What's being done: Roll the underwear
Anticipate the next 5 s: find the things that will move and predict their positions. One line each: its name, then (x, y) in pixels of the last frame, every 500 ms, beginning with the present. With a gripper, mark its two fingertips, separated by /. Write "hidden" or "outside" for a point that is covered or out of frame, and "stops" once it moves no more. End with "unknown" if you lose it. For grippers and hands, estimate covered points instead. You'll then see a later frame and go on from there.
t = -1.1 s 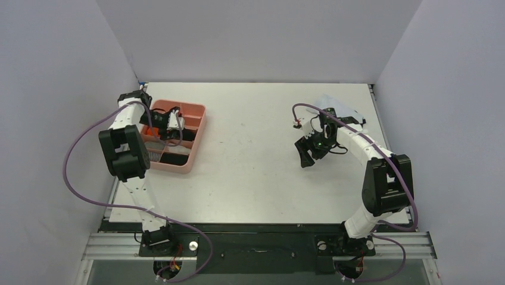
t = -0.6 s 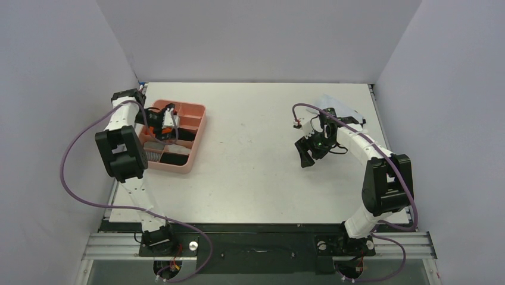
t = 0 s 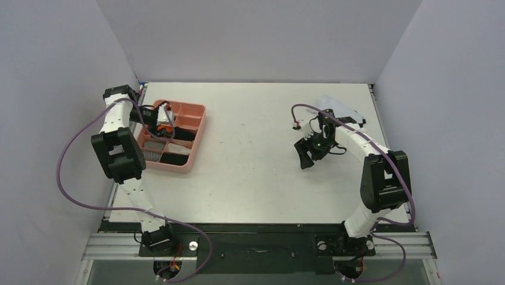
robot's left gripper: (176, 121)/(174, 135) (175, 123)/(174, 129) (175, 132)/(174, 133) (176, 137)/(176, 137) (179, 136)/(179, 136) (179, 138)/(179, 138) (175, 120)/(175, 125) (176, 123)/(175, 126) (179, 133)/(178, 135) stops

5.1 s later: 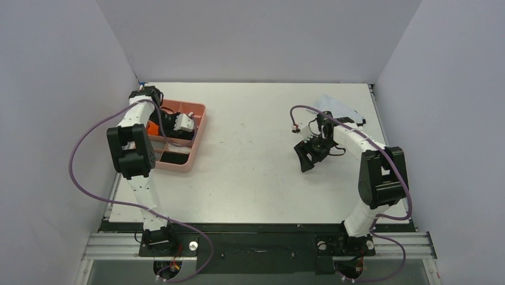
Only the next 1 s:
robot's left gripper: (178, 134)/(177, 137) (176, 120)/(175, 130) (169, 117)/(183, 132)
robot's right gripper: (302, 171)/(311, 165) (306, 166)/(315, 160) (325, 145)/(343, 139)

